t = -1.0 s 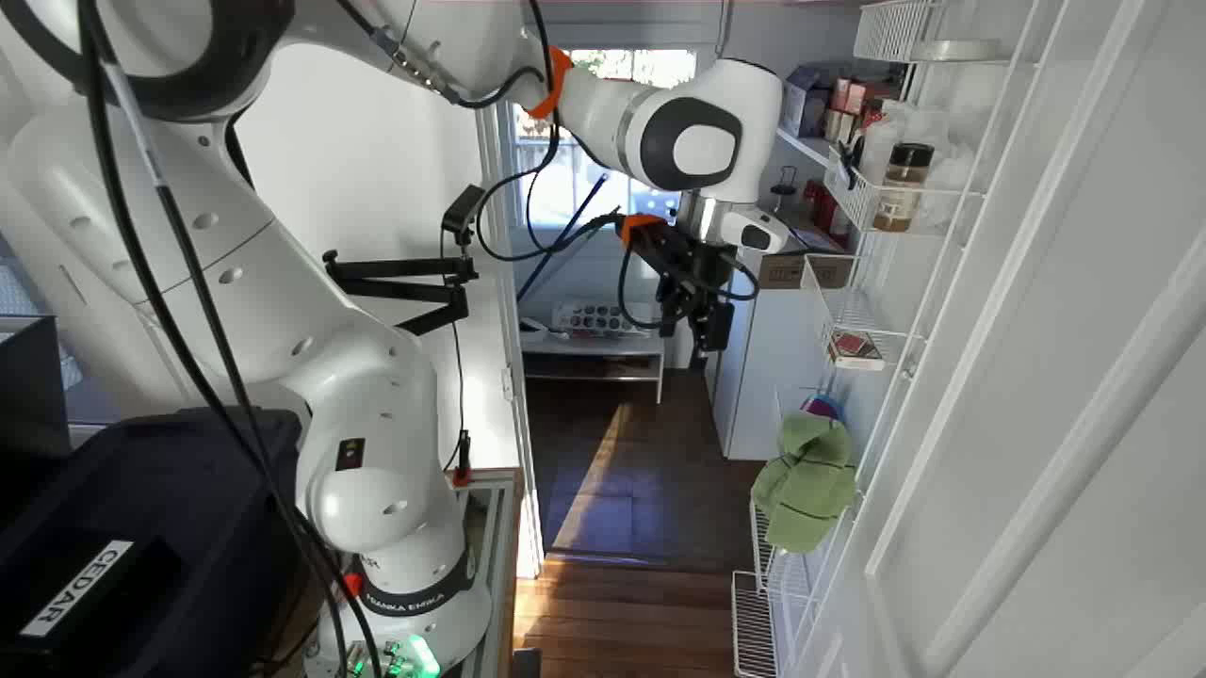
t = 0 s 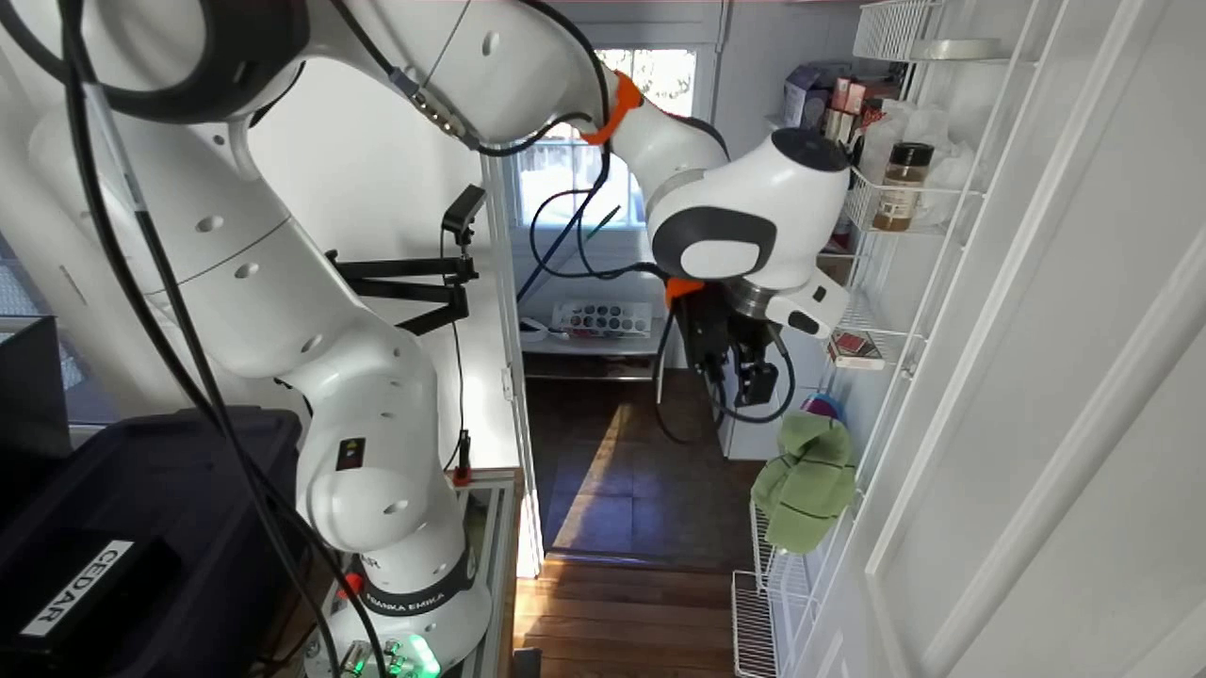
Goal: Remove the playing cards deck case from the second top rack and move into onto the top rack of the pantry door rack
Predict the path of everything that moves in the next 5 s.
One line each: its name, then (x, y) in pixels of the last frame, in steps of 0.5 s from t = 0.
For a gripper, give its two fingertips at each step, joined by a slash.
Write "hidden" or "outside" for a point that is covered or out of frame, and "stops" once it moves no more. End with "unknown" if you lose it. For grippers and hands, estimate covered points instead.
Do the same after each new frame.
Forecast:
gripper: (742, 403)/(722, 354) (756, 403)/(748, 345) (754, 400)/(751, 341) (775, 405)/(779, 345) (816, 407)/(833, 349) (827, 399)/(850, 352) (841, 383)/(858, 353) (845, 373)/(857, 352) (855, 364)/(861, 353) (866, 374)/(871, 362) (871, 388)/(876, 375)

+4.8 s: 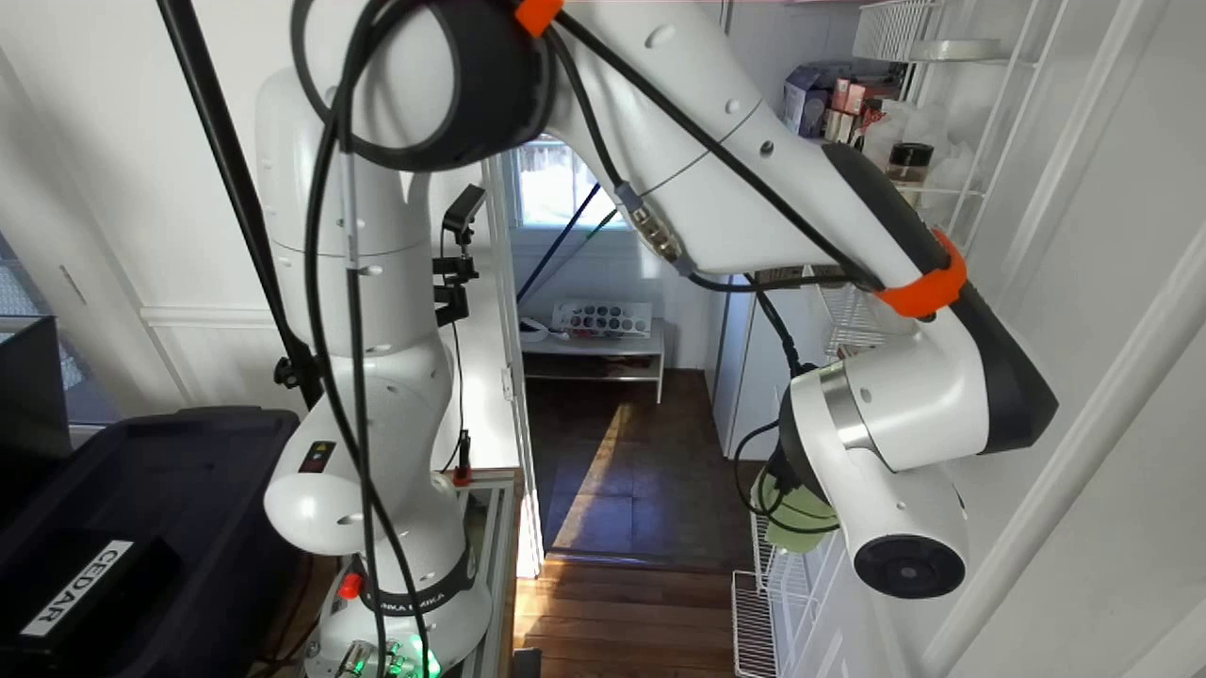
gripper: (871, 386)/(876, 374) (870, 380)/(874, 366) (862, 325)/(866, 309) (859, 276)/(862, 260) (896, 248)/(900, 231) (912, 259)/(916, 243) (914, 250)/(918, 234) (907, 242)/(912, 227) (901, 240)/(907, 218) (905, 248)/(915, 213) (913, 254)/(926, 214)

